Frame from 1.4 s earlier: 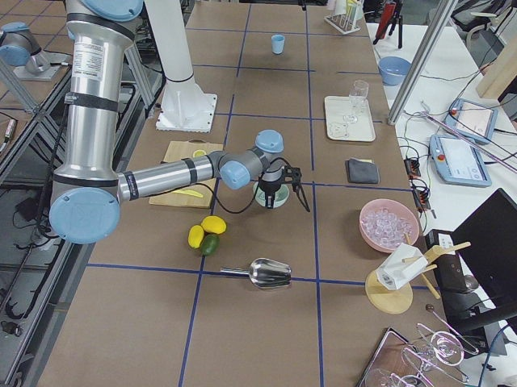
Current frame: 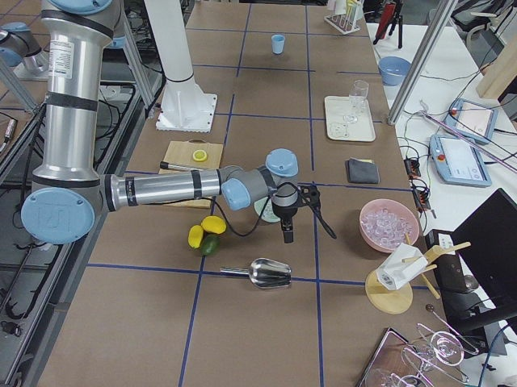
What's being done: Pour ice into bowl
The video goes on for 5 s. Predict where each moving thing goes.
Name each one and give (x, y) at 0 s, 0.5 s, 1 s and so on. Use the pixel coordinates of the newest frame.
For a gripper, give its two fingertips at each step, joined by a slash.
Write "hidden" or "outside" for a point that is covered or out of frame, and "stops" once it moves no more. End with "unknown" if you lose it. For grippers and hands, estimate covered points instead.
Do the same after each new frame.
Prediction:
robot's left gripper: outside/(307, 2) outside outside stops
robot's right gripper: (285, 219)/(288, 241) (283, 218)/(285, 244) (276, 225)/(277, 253) (274, 235)/(273, 263) (274, 237)/(273, 266) (276, 238)/(275, 267) stops

